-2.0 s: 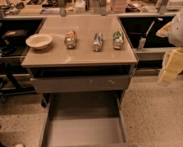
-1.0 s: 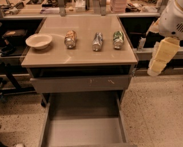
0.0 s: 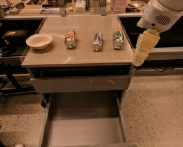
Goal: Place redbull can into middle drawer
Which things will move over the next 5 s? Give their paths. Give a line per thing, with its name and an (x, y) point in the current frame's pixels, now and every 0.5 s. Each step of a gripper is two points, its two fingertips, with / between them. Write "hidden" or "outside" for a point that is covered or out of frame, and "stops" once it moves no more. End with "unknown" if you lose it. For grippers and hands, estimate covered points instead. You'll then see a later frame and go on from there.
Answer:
robot gripper with yellow fingers: (136, 63)/(137, 25) (122, 52)/(127, 21) (110, 40)/(118, 14) (101, 39)/(112, 16) (94, 38)/(106, 18) (89, 39)/(101, 21) (87, 38)/(98, 22) (90, 40)/(102, 27) (89, 42)/(102, 30) (87, 43)/(101, 32) (84, 44)/(100, 33)

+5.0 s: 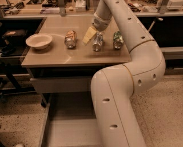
blue and silver Red Bull can: (98, 42) (99, 42) (100, 42) (99, 43) (98, 43) (98, 44) (97, 43) (98, 39) (98, 39) (99, 42) (99, 46)
robot gripper with yellow fingers: (84, 44)/(100, 33) (84, 46)/(100, 35) (85, 47)/(96, 38) (86, 47)/(93, 40) (86, 47)/(93, 40) (85, 47)/(92, 41) (83, 43)/(91, 38) (84, 38)/(92, 32) (83, 39)/(92, 33) (84, 41)/(92, 35) (85, 45)/(93, 38)

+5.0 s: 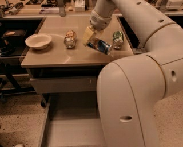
blue and silver Red Bull can: (99, 46) (98, 52) (96, 60) (95, 63) (93, 72) (90, 84) (90, 97) (89, 107) (89, 112) (86, 116) (83, 119)
robot gripper with yellow fingers: (85, 45)/(93, 38) (83, 49)/(92, 43) (80, 56)/(90, 50) (80, 59)/(89, 53) (77, 67)/(87, 62) (74, 77)/(84, 73) (74, 88)/(84, 87) (76, 98)/(85, 98) (76, 103)/(85, 103) (75, 105)/(84, 106) (75, 108)/(83, 111)

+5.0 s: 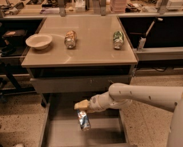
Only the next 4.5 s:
blue and silver Red Bull can: (83, 119) (83, 119) (80, 120) (79, 122) (79, 122) (81, 121) (82, 122) (83, 122) (83, 124) (73, 123)
robot gripper with yellow fingers: (75, 108)/(83, 111) (75, 108)/(83, 111) (74, 109)/(81, 112) (73, 110)/(81, 114) (74, 111)/(81, 115) (77, 111)/(84, 116) (78, 111)/(85, 117) (79, 111)/(86, 117) (79, 113)/(87, 118) (77, 107)/(88, 119)

